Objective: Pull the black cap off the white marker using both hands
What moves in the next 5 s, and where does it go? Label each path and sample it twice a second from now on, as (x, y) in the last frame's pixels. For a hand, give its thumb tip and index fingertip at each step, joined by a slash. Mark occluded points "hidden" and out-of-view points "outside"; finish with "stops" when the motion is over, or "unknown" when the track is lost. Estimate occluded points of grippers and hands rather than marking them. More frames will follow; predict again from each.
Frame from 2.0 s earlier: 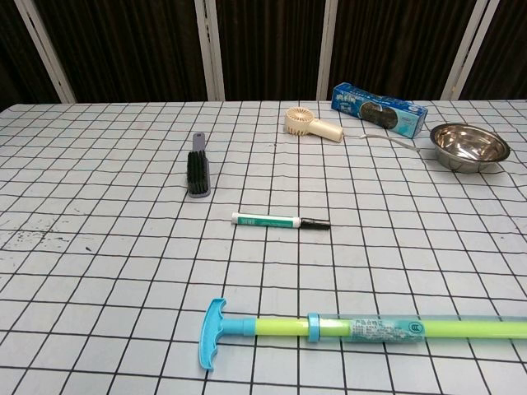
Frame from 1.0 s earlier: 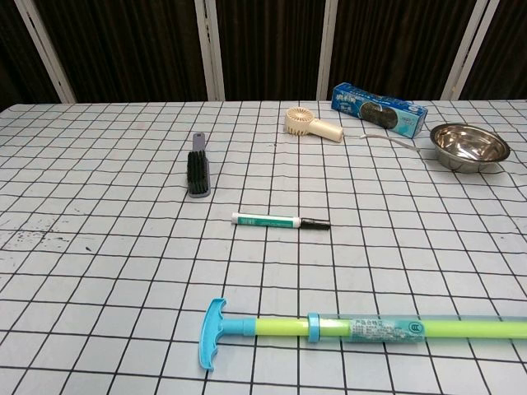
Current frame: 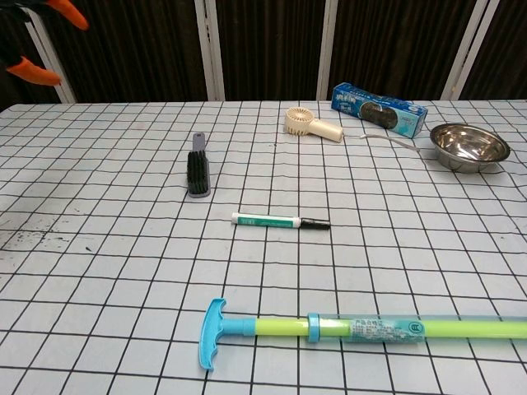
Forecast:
white and green marker: (268, 221) (268, 221) (268, 221) (268, 221) (268, 221) (268, 221) (268, 221) (267, 221) (266, 220) (259, 208) (222, 177)
black marker cap: (315, 224) (315, 224) (315, 224) (315, 224) (315, 224) (315, 224) (315, 224) (315, 225) (314, 227) (308, 212) (274, 179)
left robot hand: (58, 81)/(86, 27) (152, 141)/(185, 91) (204, 188)/(226, 153) (245, 213)/(259, 191) (265, 224)/(275, 207) (267, 226)/(275, 210) (264, 228)/(271, 213) (263, 231)/(272, 215) (264, 230)/(271, 215) (258, 217)/(263, 202) (222, 186)/(227, 169)

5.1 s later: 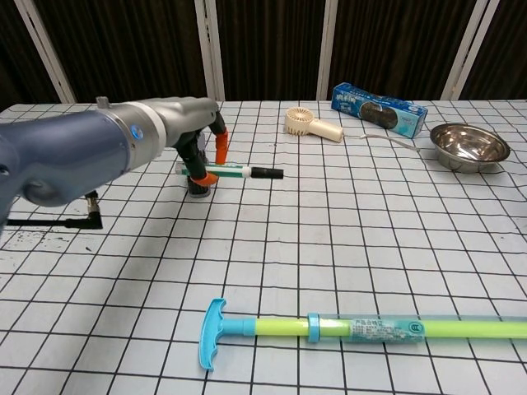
white and green marker: (215, 170) (214, 136) (230, 116) (237, 106) (250, 111) (256, 109) (259, 114) stops
black marker cap: (267, 173) (271, 137) (291, 118) (300, 107) (313, 114) (319, 112) (322, 117) (323, 118) (321, 116) (320, 114) (325, 116)
left robot hand: (215, 179)/(220, 163) (214, 146)/(220, 128) (231, 127)/(236, 109) (238, 117)/(243, 98) (251, 122)/(256, 103) (258, 121)/(262, 101) (260, 126)/(265, 106) (260, 127)/(265, 107) (259, 126)/(263, 107) (258, 127)/(262, 107) (254, 127)/(258, 107)
right robot hand: outside outside (513, 165)/(474, 88) (435, 144)/(409, 71) (349, 120)/(338, 66) (318, 123)/(313, 76) (310, 129)/(307, 86) (312, 129)/(311, 97) (317, 125)/(319, 104) (318, 123)/(322, 106) (323, 124)/(328, 110)

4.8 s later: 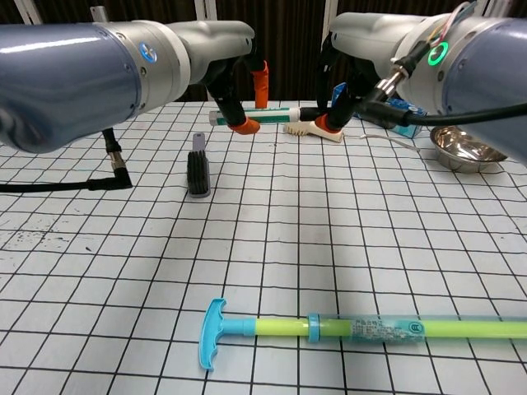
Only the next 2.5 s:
white and green marker: (256, 116) (255, 115) (234, 127) (270, 167) (294, 190) (297, 187)
black marker cap: (319, 114) (333, 118) (368, 145) (337, 173) (319, 189) (319, 189)
left robot hand: (257, 128)/(261, 108) (249, 127)/(254, 107) (229, 137)/(232, 119) (215, 135)/(232, 93) (125, 89)/(148, 46) (2, 23)/(21, 0)
right robot hand: (318, 123)/(322, 108) (332, 127)/(336, 113) (370, 152)/(372, 140) (408, 149)/(398, 98) (431, 146)/(414, 72) outside

